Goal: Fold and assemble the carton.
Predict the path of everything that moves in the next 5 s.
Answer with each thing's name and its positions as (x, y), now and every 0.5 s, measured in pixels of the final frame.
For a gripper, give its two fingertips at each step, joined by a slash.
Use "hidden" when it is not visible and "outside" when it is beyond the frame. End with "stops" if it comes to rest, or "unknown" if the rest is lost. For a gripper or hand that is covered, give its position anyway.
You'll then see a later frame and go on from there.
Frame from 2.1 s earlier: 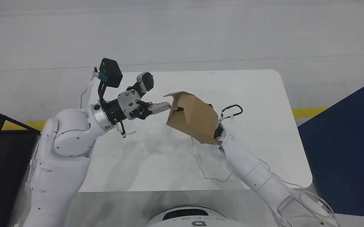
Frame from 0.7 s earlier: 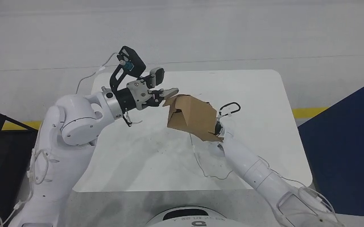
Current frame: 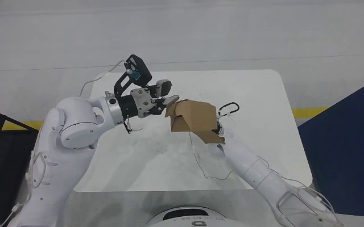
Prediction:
brown cardboard carton: (195, 119) (198, 117) (198, 112) (201, 113) (202, 113) (202, 113) (202, 113) (203, 112) (207, 107) (204, 104) (204, 103)
robot's left gripper: (170, 84)/(181, 102) (171, 89)/(181, 108) (177, 89)/(187, 108) (161, 72)/(173, 94) (150, 58)/(172, 94) (150, 58)/(172, 94) (150, 58)/(172, 94) (150, 58)/(172, 94) (160, 54)/(172, 92) (160, 45)/(154, 72) (185, 60)/(183, 75)
robot's right gripper: (191, 100)/(190, 100) (192, 97)/(191, 97) (199, 94)/(198, 94) (199, 97)/(198, 98) (204, 95)/(204, 96) (204, 95)/(204, 96) (204, 95)/(204, 96) (203, 95)/(203, 96) (206, 88)/(206, 88) (203, 84)/(203, 84) (200, 87)/(200, 88)

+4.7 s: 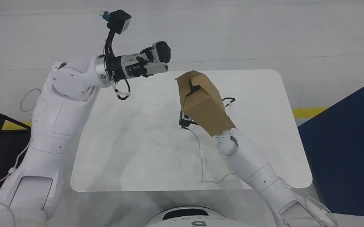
brown cardboard carton: (203, 103) (204, 104) (207, 105) (208, 106) (211, 105) (214, 104) (216, 105) (212, 105) stops
robot's left gripper: (169, 50)/(166, 70) (188, 61)/(183, 73) (191, 70)/(186, 78) (195, 74)/(192, 85) (195, 77)/(196, 90) (197, 80)/(200, 91) (198, 85)/(202, 94) (198, 88)/(201, 97) (193, 81)/(199, 93) (193, 79)/(199, 95) (192, 76)/(198, 93)
robot's right gripper: (201, 86)/(201, 86) (202, 88)/(202, 88) (204, 89)/(204, 89) (205, 89)/(205, 89) (206, 88)/(206, 89) (207, 87)/(207, 87) (209, 86)/(209, 86) (208, 86)/(208, 87) (207, 88)/(207, 88) (208, 87)/(208, 87) (205, 87)/(205, 87)

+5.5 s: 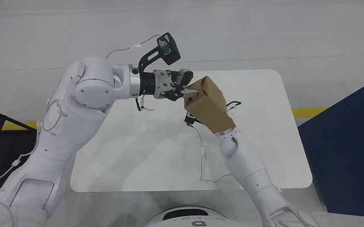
brown cardboard carton: (208, 104) (208, 104) (208, 103) (209, 102) (211, 101) (211, 101) (210, 102) (203, 107) (189, 118) (178, 124) (174, 124)
robot's left gripper: (192, 77)/(198, 95) (194, 75)/(200, 90) (184, 67)/(194, 94) (180, 57)/(190, 70) (196, 72)/(203, 88) (172, 52)/(187, 74) (141, 55)/(154, 72) stops
robot's right gripper: (205, 87)/(205, 87) (207, 86)/(207, 87) (206, 85)/(206, 85) (206, 84)/(206, 84) (207, 84)/(207, 84) (210, 82)/(210, 83) (206, 80)/(206, 80) (202, 98)/(202, 98) (199, 106)/(198, 113) (204, 78)/(194, 116) (213, 77)/(188, 107)

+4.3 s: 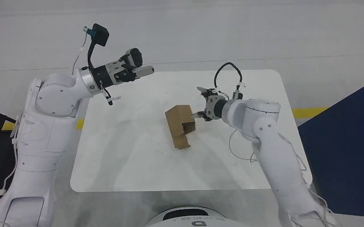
brown cardboard carton: (180, 124) (176, 124) (171, 124) (170, 124) (170, 123) (170, 123) (176, 120) (186, 115) (195, 110) (191, 115) (185, 119)
robot's right gripper: (198, 86)/(195, 117) (214, 77)/(188, 107) (201, 79)/(181, 113) (194, 83)/(210, 98) (171, 109)/(197, 107) (176, 123)/(188, 119) (183, 116)/(183, 116) (187, 108)/(187, 108) (196, 105)/(196, 104) (193, 110)/(193, 110) (179, 122)/(179, 122)

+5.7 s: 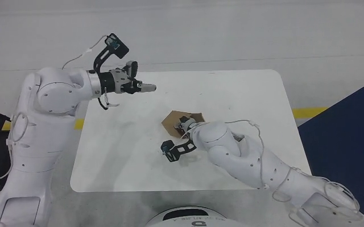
brown cardboard carton: (180, 124) (183, 121) (187, 119) (184, 127) (184, 127) (184, 127) (184, 127) (184, 127) (186, 129) (192, 132) (197, 133)
robot's left gripper: (136, 67)/(156, 90) (156, 83)/(170, 111) (167, 94)/(179, 120) (168, 95)/(181, 119) (159, 86)/(174, 110) (148, 72)/(168, 91) (139, 68)/(158, 87) stops
robot's right gripper: (179, 123)/(179, 123) (180, 124)/(180, 124) (179, 121)/(179, 121) (189, 129)/(170, 107) (186, 122)/(205, 86) (188, 124)/(213, 92) (191, 138)/(215, 113) (187, 134)/(211, 114) (189, 117)/(191, 115) (194, 120)/(194, 118) (206, 131)/(221, 100)

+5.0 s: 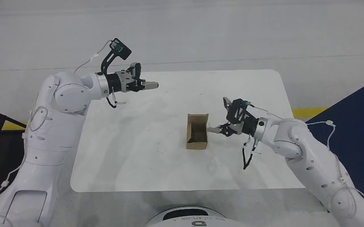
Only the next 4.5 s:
brown cardboard carton: (197, 133) (197, 133) (197, 133) (196, 129) (195, 126) (195, 123) (197, 120) (196, 120) (196, 118) (200, 113)
robot's left gripper: (139, 68)/(159, 87) (139, 68)/(159, 87) (139, 68)/(159, 87) (139, 68)/(159, 87) (139, 68)/(159, 87) (138, 73)/(158, 94) (153, 86)/(170, 110) (176, 97)/(189, 115) (186, 105)/(194, 116) (191, 104)/(192, 104)
robot's right gripper: (206, 131)/(221, 100) (217, 128)/(234, 106) (211, 130)/(226, 120) (200, 132)/(210, 128) (200, 131)/(201, 131) (197, 118)/(212, 117) (211, 122)/(220, 115) (214, 122)/(223, 113) (213, 121)/(223, 110) (220, 122)/(231, 109)

